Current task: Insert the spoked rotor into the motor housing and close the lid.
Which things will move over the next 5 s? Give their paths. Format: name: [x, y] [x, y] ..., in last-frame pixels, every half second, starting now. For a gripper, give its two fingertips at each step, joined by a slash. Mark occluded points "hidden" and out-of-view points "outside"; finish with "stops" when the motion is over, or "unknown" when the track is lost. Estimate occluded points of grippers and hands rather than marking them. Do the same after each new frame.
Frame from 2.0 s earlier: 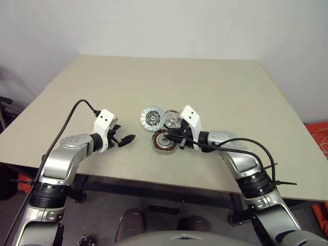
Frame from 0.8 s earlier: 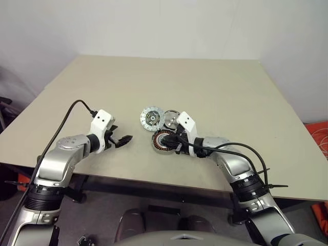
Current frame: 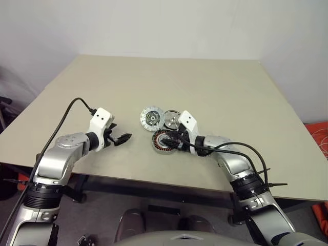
right gripper: [161, 141]/[166, 133] [159, 133]/[162, 130] [164, 136]/[167, 133] [161, 132]/[164, 130] [160, 134]/[162, 132] [162, 134]/[164, 132] [160, 137]/[162, 134] [161, 132]/[163, 130] [160, 135]/[162, 132] [164, 122]/[166, 120] [181, 110]/[182, 108]

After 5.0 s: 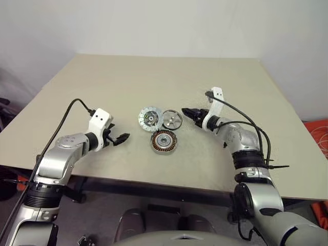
spoked rotor: [173, 119] [173, 119] [173, 119] [171, 118] [169, 117] [170, 114] [185, 110] [198, 111] [202, 116] [203, 122] [198, 122]
right gripper: [181, 110]/[182, 108] [175, 116]/[177, 114] [176, 117]/[177, 115] [175, 119]/[176, 117] [170, 119]/[171, 117] [171, 115]/[172, 112] [183, 100]/[184, 98] [187, 99]/[188, 97] [192, 101]/[196, 97] [194, 109]/[203, 101] [193, 121]/[200, 113]

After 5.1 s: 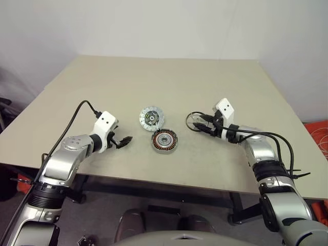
spoked rotor: [197, 121] [198, 121] [198, 121] [198, 121] [197, 121] [196, 108] [192, 95] [191, 108] [187, 121] [179, 126] [181, 126]
left gripper: [133, 137]/[119, 126] [132, 137]/[118, 127] [132, 138]/[118, 127] [132, 138]/[118, 128] [132, 138]/[118, 128] [133, 140]/[119, 129] [140, 130]/[125, 122] [144, 125]/[129, 119] [144, 128]/[129, 122] [143, 129]/[129, 122] [144, 131]/[129, 124]
right gripper: [193, 124]/[200, 115] [199, 122]/[204, 112] [198, 120]/[203, 109] [193, 122]/[199, 112] [193, 123]/[198, 116] [194, 108]/[197, 105] [190, 98]/[193, 95] [189, 112]/[192, 108] [189, 124]/[189, 116] [187, 127]/[185, 113] [193, 110]/[194, 108]

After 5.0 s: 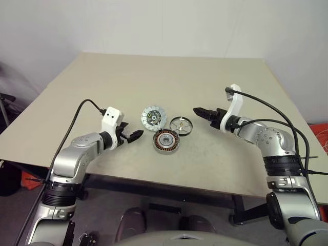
spoked rotor: [181, 126] [182, 126] [182, 126] [180, 126] [181, 123] [183, 114] [193, 95] [188, 99] [185, 104] [184, 105] [183, 106]
round silver motor lid: [154, 118] [154, 118] [154, 118] [154, 118] [159, 118] [164, 118] stops
left gripper: [144, 131]/[129, 124] [143, 133]/[128, 125] [142, 134]/[127, 126] [142, 134]/[127, 126] [141, 134]/[126, 126] [141, 134]/[126, 125] [143, 126]/[131, 120] [153, 95]/[149, 101] [165, 89]/[158, 103] [173, 96]/[166, 110] [172, 108]/[159, 106]
right gripper: [193, 110]/[194, 108] [188, 120]/[189, 118] [192, 125]/[193, 123] [185, 126]/[186, 124] [183, 126]/[184, 124] [186, 120]/[188, 118] [195, 101]/[198, 99] [191, 102]/[193, 100] [188, 106]/[191, 103] stops

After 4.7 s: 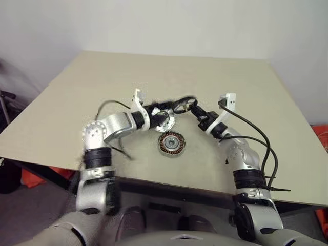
spoked rotor: [184, 105] [182, 107] [183, 107] [183, 107] [182, 109] [182, 109] [182, 109] [182, 109] [182, 109] [177, 109] [171, 107]
left gripper: [176, 103]/[168, 116] [169, 112]/[153, 99] [174, 120]/[160, 107] [179, 121]/[166, 109] [182, 119]/[171, 108] [182, 114]/[175, 109] [181, 114]/[176, 109] [181, 113]/[176, 109] [181, 113]/[176, 109] [176, 113]/[172, 109] [171, 110]/[168, 105]
right gripper: [188, 107]/[190, 105] [187, 108]/[189, 106] [187, 109]/[189, 107] [187, 109]/[189, 107] [187, 110]/[189, 107] [187, 110]/[189, 107] [187, 110]/[189, 107] [187, 110]/[189, 107] [186, 110]/[189, 107] [185, 110]/[190, 107] [179, 109]/[185, 106]

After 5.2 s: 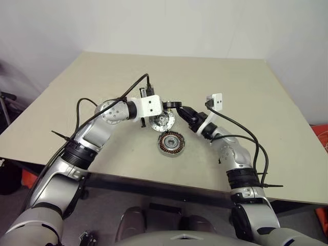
spoked rotor: [169, 105] [168, 107] [168, 105] [173, 107] [176, 110] [176, 113] [188, 117] [183, 122] [179, 126] [173, 127] [173, 129]
left gripper: [169, 108]/[168, 103] [168, 110]/[167, 105] [168, 107]/[167, 102] [173, 110]/[172, 105] [176, 113]/[175, 108] [176, 116]/[175, 111] [186, 120]/[187, 115] [182, 125]/[182, 120] [177, 128]/[178, 123] [171, 129]/[172, 124] [172, 131]/[173, 126]
right gripper: [176, 108]/[182, 106] [172, 110]/[179, 107] [172, 107]/[179, 103] [178, 109]/[187, 102] [181, 112]/[191, 101] [182, 116]/[191, 102] [197, 121]/[203, 105] [215, 125]/[224, 111] [209, 124]/[219, 111] [206, 123]/[216, 111] [204, 122]/[214, 110]

